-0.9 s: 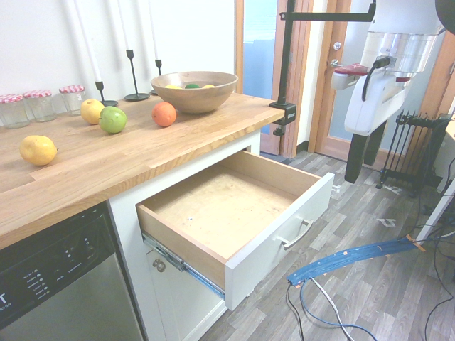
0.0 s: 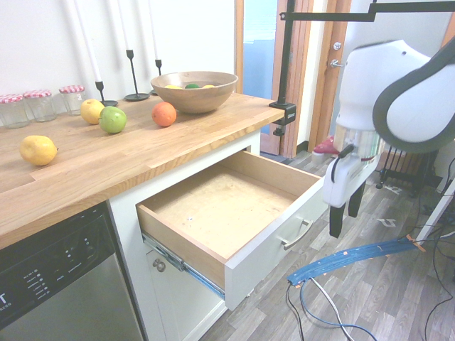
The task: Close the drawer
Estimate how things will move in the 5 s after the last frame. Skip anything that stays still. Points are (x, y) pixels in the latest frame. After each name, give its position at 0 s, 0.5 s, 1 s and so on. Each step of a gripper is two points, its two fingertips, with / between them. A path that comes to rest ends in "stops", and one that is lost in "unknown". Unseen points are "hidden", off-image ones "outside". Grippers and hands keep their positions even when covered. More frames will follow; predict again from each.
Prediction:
white-fronted wooden drawer: (236, 215) (236, 215) (236, 215) (236, 215) (236, 215) (232, 213) (221, 207) (204, 196) (195, 190) (192, 188) (188, 187)
robot gripper: (334, 237)/(353, 216) (323, 246)/(341, 227) (312, 256)/(329, 238) (307, 260)/(320, 246) (308, 256)/(316, 249) (302, 248)/(307, 245) (283, 236)/(287, 234) (251, 221)/(255, 219) (232, 207)/(235, 205) (220, 203)/(224, 201) (209, 199)/(213, 198)

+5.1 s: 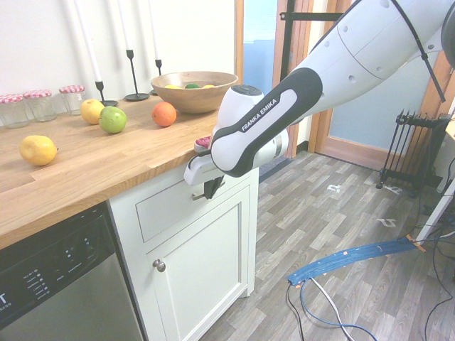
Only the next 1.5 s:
robot gripper: (207, 198)/(210, 197) (234, 214)/(237, 212) (283, 187)/(287, 186) (338, 178)/(342, 175)

